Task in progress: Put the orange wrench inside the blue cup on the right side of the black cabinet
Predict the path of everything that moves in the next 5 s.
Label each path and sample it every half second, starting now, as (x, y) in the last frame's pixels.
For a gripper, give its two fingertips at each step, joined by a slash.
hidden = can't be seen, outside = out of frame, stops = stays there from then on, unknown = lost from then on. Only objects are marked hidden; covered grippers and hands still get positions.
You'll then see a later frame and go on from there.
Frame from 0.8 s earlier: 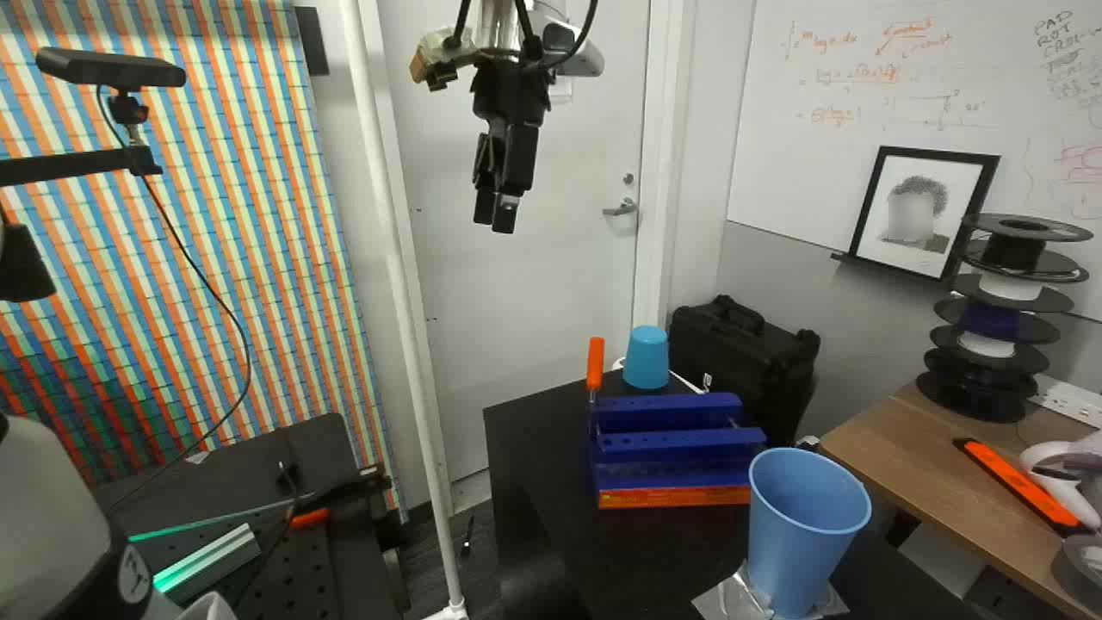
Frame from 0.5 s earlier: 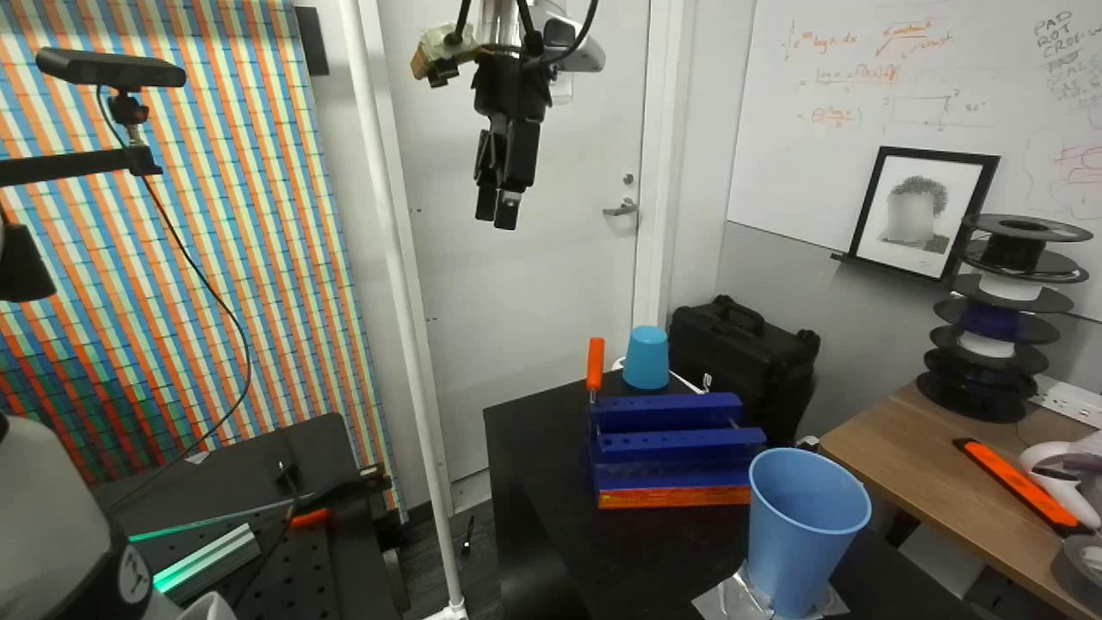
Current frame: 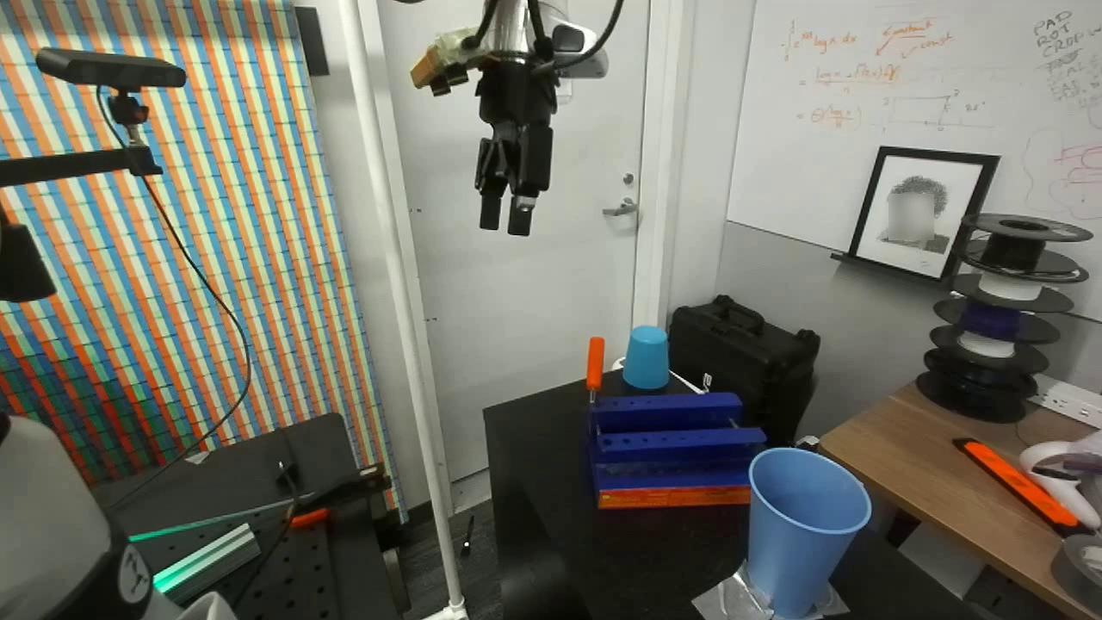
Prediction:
orange T-handle wrench: (594, 375) (594, 375) (594, 375) (596, 375) (598, 377) (598, 382) (596, 382) (592, 383) (587, 361) (604, 284) (689, 242)
gripper: (521, 236)/(492, 231) (606, 267)/(545, 271) (640, 330)/(570, 329) (612, 366)/(565, 367) (593, 367)/(586, 367) (610, 355)/(573, 358) (615, 354)/(550, 362) (597, 373)/(574, 376) (596, 361)/(579, 363) (597, 252)/(579, 255) (695, 204)/(670, 208)

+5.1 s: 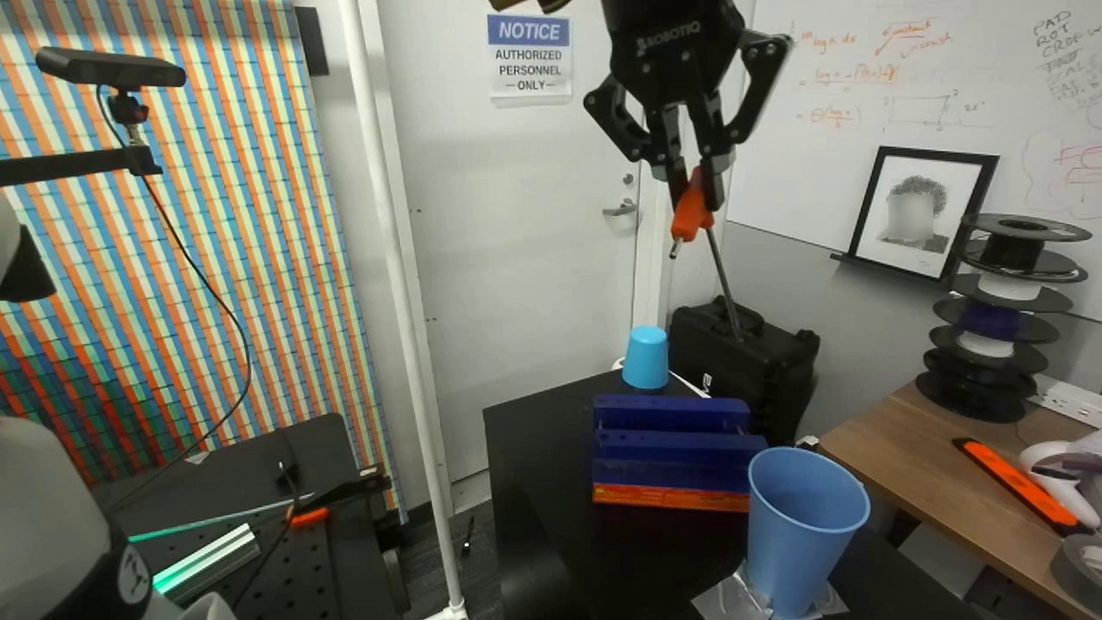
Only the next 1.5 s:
orange T-handle wrench: (701, 236) (760, 337) (767, 435) (763, 505)
gripper: (714, 209)/(688, 212) (780, 317)/(752, 313) (803, 404)/(769, 392) (730, 272)/(672, 238)

